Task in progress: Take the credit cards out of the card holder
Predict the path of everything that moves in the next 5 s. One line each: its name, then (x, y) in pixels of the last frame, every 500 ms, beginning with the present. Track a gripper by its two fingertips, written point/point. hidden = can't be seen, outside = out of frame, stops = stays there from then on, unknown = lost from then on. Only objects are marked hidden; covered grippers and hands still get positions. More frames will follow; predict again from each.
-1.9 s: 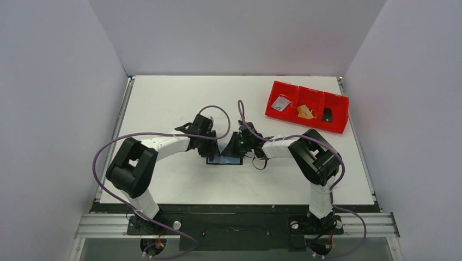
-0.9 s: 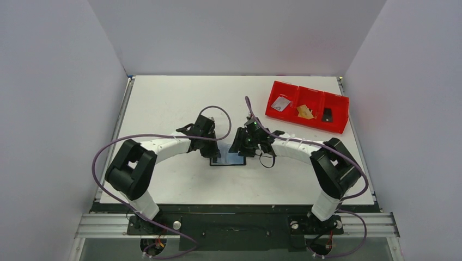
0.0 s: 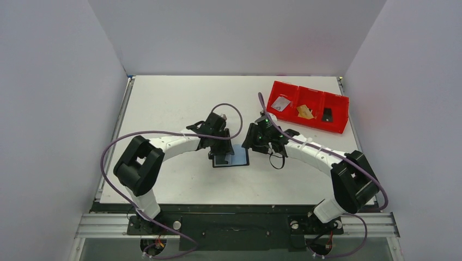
robot's left gripper: (229, 154)/(233, 153) (234, 152)/(242, 150) (231, 151)/(240, 150) (215, 152)/(218, 151) (216, 154)/(216, 154) stops
robot's right gripper: (243, 146)/(251, 148) (249, 145)/(257, 148) (252, 144)/(260, 146) (237, 148)/(244, 149) (229, 152)/(234, 154) (226, 153)/(230, 154) (225, 154)/(229, 155) (226, 154)/(229, 155) (227, 154)/(229, 155) stops

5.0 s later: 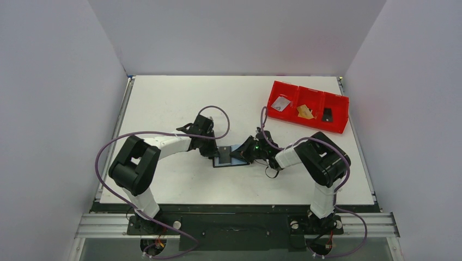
black credit card: (225, 154) (229, 154) (232, 154) (235, 153) (238, 152) (239, 147) (238, 143) (236, 141) (236, 139) (237, 136) (239, 132)
robot's left gripper: (219, 155)/(219, 155) (219, 155)/(219, 155) (219, 155)/(219, 155) (219, 155)/(219, 155) (219, 152)/(221, 151) (224, 147)/(230, 144) (228, 145)/(233, 140) (231, 140)/(235, 135) (232, 140)/(235, 135) (235, 134)/(235, 134) (237, 130)/(237, 130)
robot's right gripper: (231, 154)/(231, 154) (235, 153)/(235, 153) (238, 152)/(238, 152) (242, 151)/(242, 151) (243, 150)/(243, 150) (244, 145)/(244, 145) (243, 140)/(243, 140) (241, 138)/(241, 138) (241, 137)/(241, 137) (241, 136)/(242, 138) (238, 132)/(240, 136)

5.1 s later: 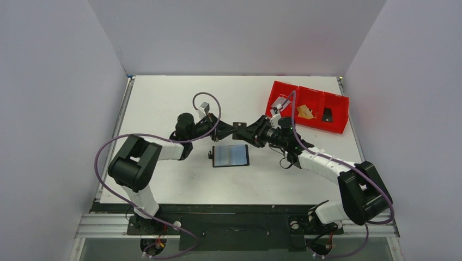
black credit card: (240, 130) (247, 131) (253, 132) (276, 127) (304, 119) (328, 113) (328, 114) (329, 115) (330, 117) hidden (331, 117)
robot's left gripper: (237, 129)/(237, 129) (237, 132)/(238, 130) (225, 137)/(230, 133) (213, 144)/(221, 141) (210, 146)/(218, 144) (209, 146)/(217, 144) (209, 146)/(217, 144) (208, 146)/(217, 143) (208, 146)/(217, 143) (205, 151)/(213, 149) (206, 156)/(215, 154)
robot's right gripper: (238, 132)/(240, 135) (240, 135)/(240, 135) (251, 134)/(251, 134) (274, 127)/(274, 127) (315, 115)/(315, 115) (337, 112)/(337, 112) (335, 108)/(335, 108) (332, 112)/(334, 112) (329, 109)/(335, 111) (306, 102)/(316, 106) (265, 136)/(274, 139)

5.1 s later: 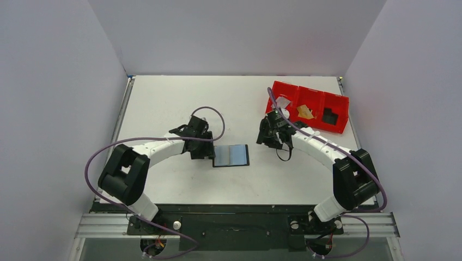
robot's left gripper: (205, 157)/(214, 155) (208, 154)/(211, 153) (209, 152)/(209, 152) (210, 145)/(210, 145) (221, 143)/(221, 143) (231, 147)/(231, 147) (230, 147)/(237, 146) (233, 145)/(243, 144) (239, 145)/(249, 144) (241, 143)/(253, 142) (238, 140)/(249, 139)
robot's right gripper: (258, 142)/(267, 145) (247, 146)/(255, 149) (244, 152)/(252, 154) (242, 152)/(248, 155) (244, 153)/(244, 153) (239, 153)/(239, 153) (244, 150)/(245, 150) (254, 145)/(254, 146) (259, 142)/(260, 143) stops

